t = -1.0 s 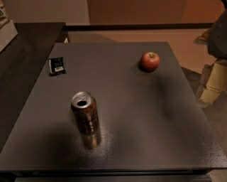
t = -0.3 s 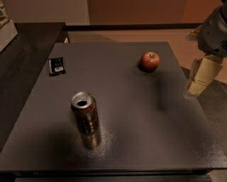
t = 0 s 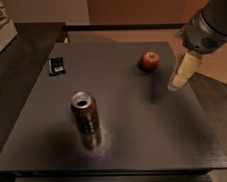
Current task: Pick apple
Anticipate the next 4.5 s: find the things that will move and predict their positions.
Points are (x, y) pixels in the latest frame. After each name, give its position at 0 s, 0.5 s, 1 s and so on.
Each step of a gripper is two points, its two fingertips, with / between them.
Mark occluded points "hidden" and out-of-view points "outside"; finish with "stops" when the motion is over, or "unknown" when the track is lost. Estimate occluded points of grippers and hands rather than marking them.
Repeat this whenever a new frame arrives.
red apple: (150, 62) (150, 62) (150, 62) (150, 62) (150, 62) (149, 61) (148, 57) (147, 53) (146, 45) (145, 38)
robot gripper: (172, 88)/(175, 36) (158, 81)/(163, 39) (151, 76)/(158, 44) (149, 76)/(155, 49) (148, 76)/(153, 53) (147, 75)/(151, 54) (147, 70)/(150, 51) (147, 65)/(148, 47) (146, 56)/(148, 38) (146, 49)/(147, 31)

